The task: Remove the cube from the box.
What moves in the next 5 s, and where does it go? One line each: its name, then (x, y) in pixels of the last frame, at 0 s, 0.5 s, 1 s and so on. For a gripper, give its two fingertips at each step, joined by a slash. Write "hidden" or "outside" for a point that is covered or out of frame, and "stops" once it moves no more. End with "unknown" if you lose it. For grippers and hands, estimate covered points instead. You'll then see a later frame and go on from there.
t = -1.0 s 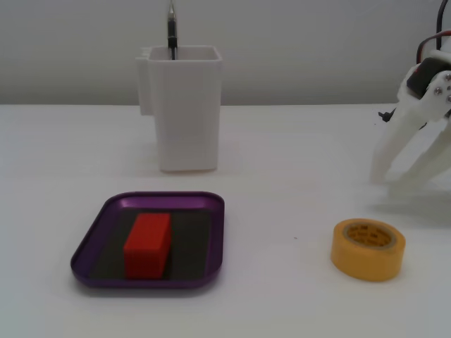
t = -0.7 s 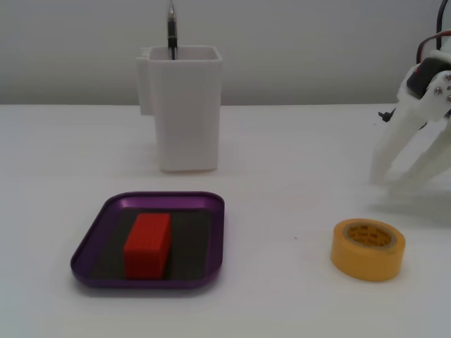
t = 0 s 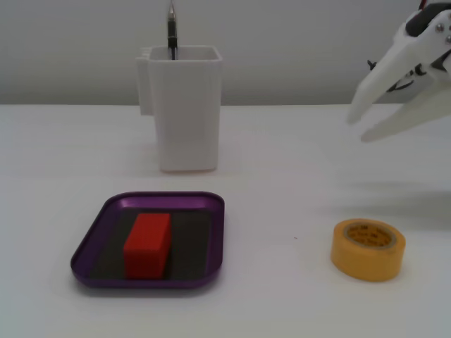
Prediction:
red block: (148, 246) (148, 246) (148, 246) (148, 246) (154, 243) (169, 159) (258, 105) (328, 180) (331, 196) (299, 199) (292, 199)
white robot gripper: (351, 121)/(364, 139) (350, 91)/(362, 111) (252, 176)/(295, 192) (131, 214)/(198, 240) (128, 233)/(177, 250) (144, 157)/(193, 167) (229, 111)/(277, 118) (302, 182)/(344, 182) (307, 194)/(348, 196) (278, 144)/(327, 167) (294, 101)/(343, 140)

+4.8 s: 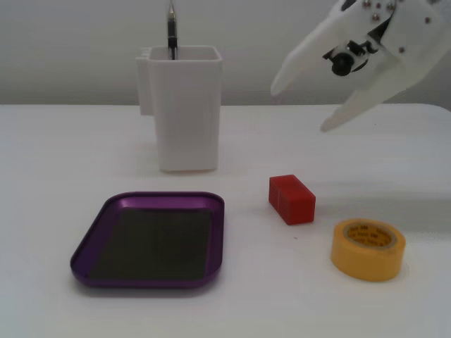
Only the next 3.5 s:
white robot gripper: (274, 93)/(323, 129) (323, 113)/(371, 156) (327, 143)/(371, 184) (360, 172)/(371, 184) stops

